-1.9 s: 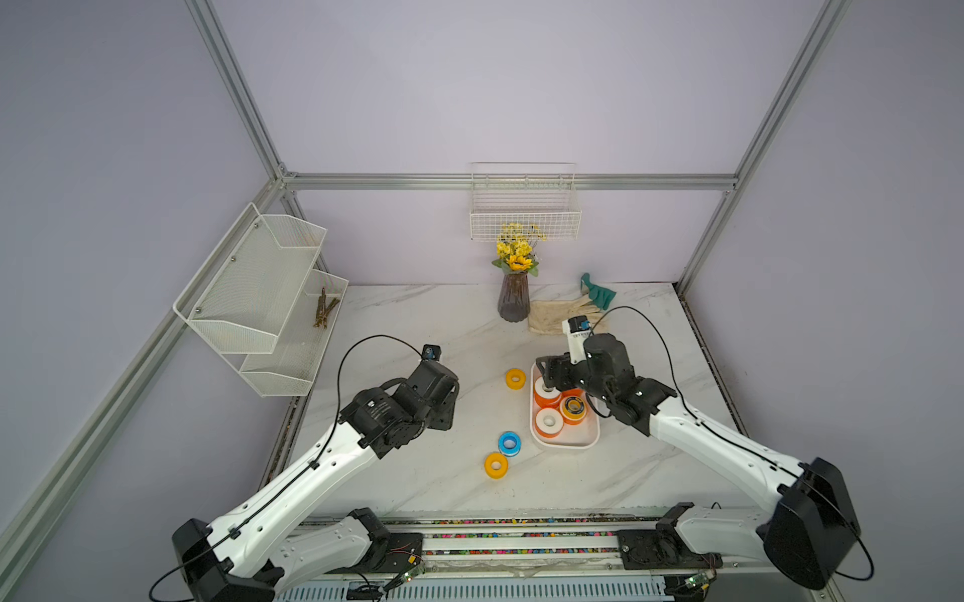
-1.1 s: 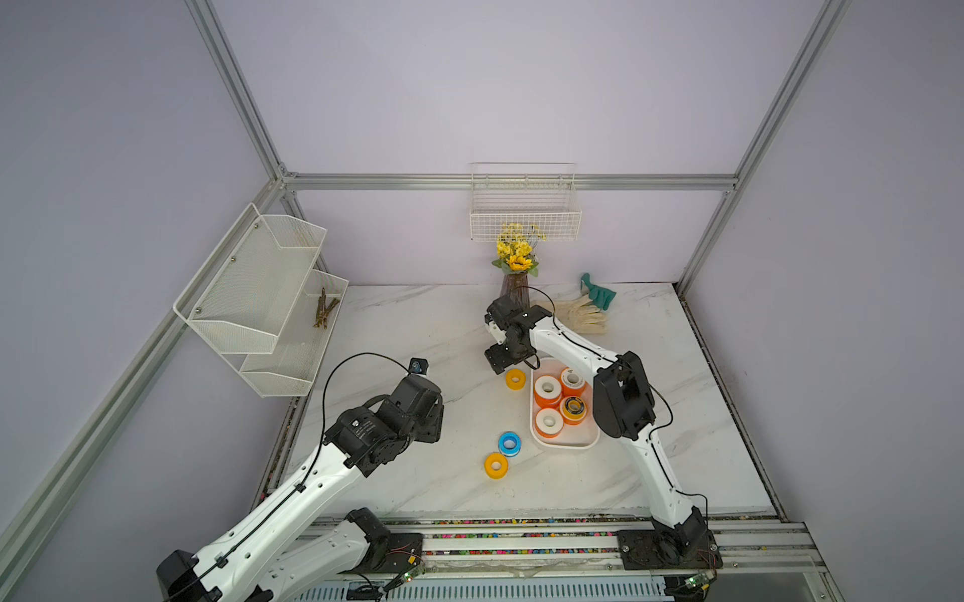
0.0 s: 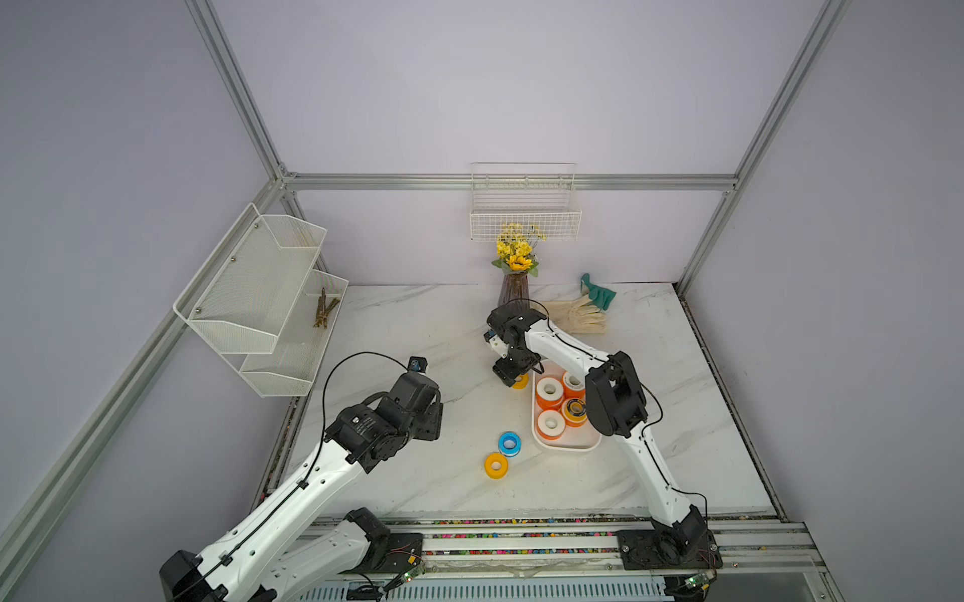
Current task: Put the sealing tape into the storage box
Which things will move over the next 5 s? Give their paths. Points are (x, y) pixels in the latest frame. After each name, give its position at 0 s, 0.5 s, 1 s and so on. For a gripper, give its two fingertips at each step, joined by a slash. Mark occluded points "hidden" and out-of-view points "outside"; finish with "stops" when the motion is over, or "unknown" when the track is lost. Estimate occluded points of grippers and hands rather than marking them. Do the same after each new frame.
yellow tape roll: (518, 379) (518, 379) (514, 382) (503, 382) (529, 390) (554, 420) stops
robot's left gripper: (408, 409)/(437, 413) (407, 408)/(436, 412) (407, 408)/(436, 413) (407, 409)/(436, 413) (408, 409)/(437, 413) (408, 409)/(437, 413) (408, 409)/(437, 413) (407, 409)/(437, 413) (407, 409)/(438, 413) (407, 409)/(438, 413) (426, 410)/(459, 414)
robot's right gripper: (503, 384)/(521, 369) (503, 387)/(520, 371) (505, 386)/(518, 374) (491, 388)/(505, 375) (517, 393)/(533, 379) (546, 421)/(563, 408) (545, 425)/(562, 412) (543, 428)/(559, 415) (542, 426)/(561, 413) (540, 412)/(562, 398) (555, 397)/(584, 389)

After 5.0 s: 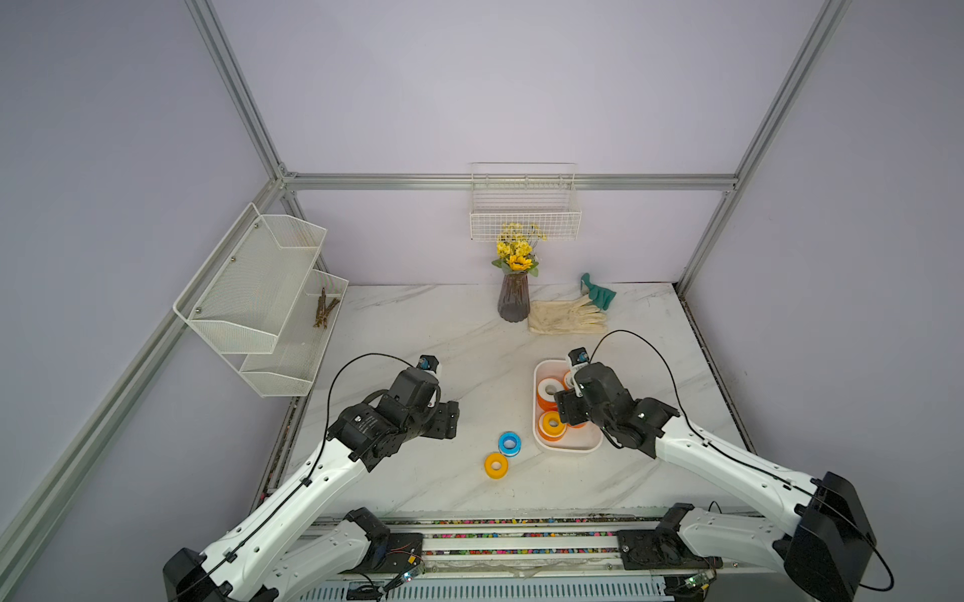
yellow tape roll: (496, 465) (496, 465) hidden hidden hidden hidden hidden hidden (575, 379) stops
robot's left gripper: (426, 410)/(459, 414) (472, 441)/(506, 453) (475, 458)/(509, 470) (480, 463)/(507, 473) (485, 462)/(505, 470) (496, 434)/(516, 443) (555, 374)/(574, 382) (569, 368)/(587, 376) stops
robot's right gripper: (555, 397)/(584, 389) (578, 395)/(610, 392) (586, 390)/(617, 388) (585, 390)/(616, 388) (583, 391)/(614, 389) (587, 390)/(617, 389) (604, 388)/(635, 393) stops

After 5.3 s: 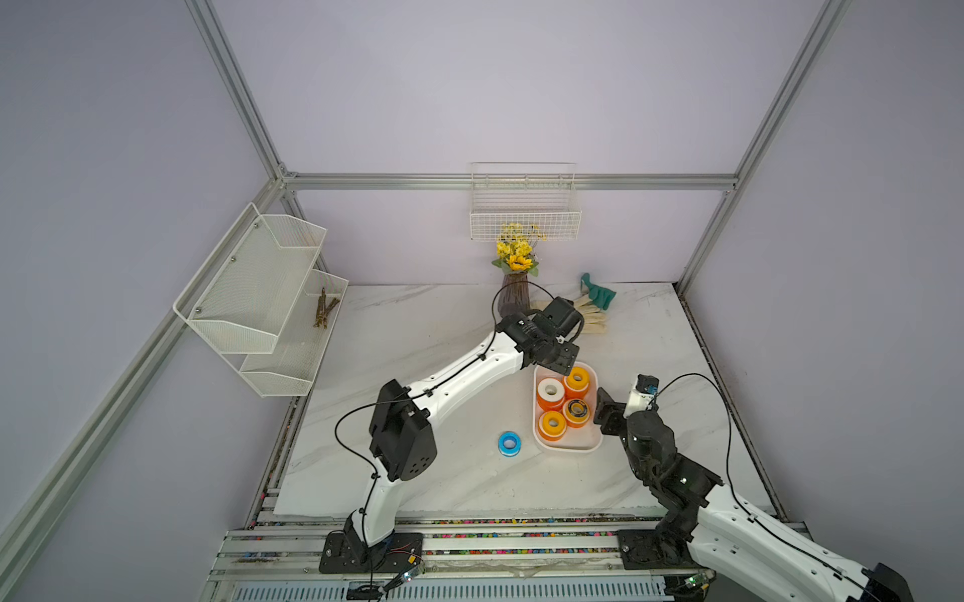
blue tape roll: (509, 442) (509, 442) (510, 443) (511, 444) (512, 445) hidden hidden hidden hidden hidden (551, 387)
robot's left gripper: (542, 350)/(569, 360) (438, 364)/(472, 371) (386, 407)/(423, 411) (390, 405)/(429, 409) stops
robot's right gripper: (599, 390)/(629, 394) (525, 375)/(550, 365) (479, 393)/(499, 376) (493, 438)/(511, 416) (494, 452)/(510, 427) (500, 459)/(514, 432) (505, 457)/(515, 438) (501, 448)/(510, 428) (521, 388)/(536, 375) (538, 385)/(554, 374) (543, 391)/(559, 380)

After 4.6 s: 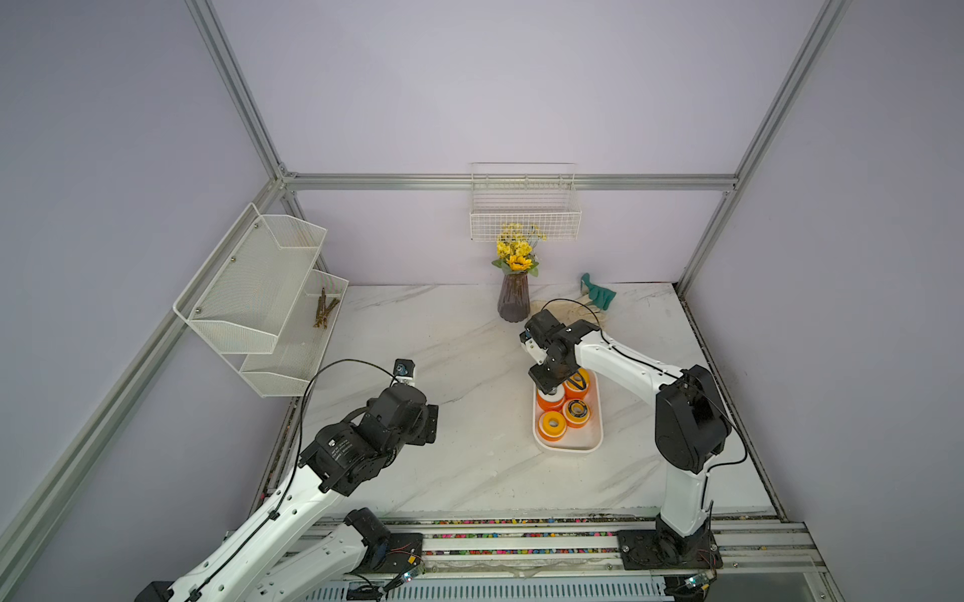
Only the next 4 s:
robot's left gripper: (393, 405)/(432, 410) (393, 405)/(432, 410) (393, 405)/(433, 410) (386, 404)/(431, 408) (386, 378)/(431, 378) (360, 390)/(400, 385) (359, 373)/(397, 368) stops
robot's right gripper: (539, 386)/(555, 375) (543, 391)/(559, 380) (542, 392)/(560, 379) (544, 364)/(571, 350) (601, 357)/(645, 358) (627, 386)/(669, 396) (630, 373)/(670, 384) (628, 353)/(666, 363) (625, 355)/(663, 364)

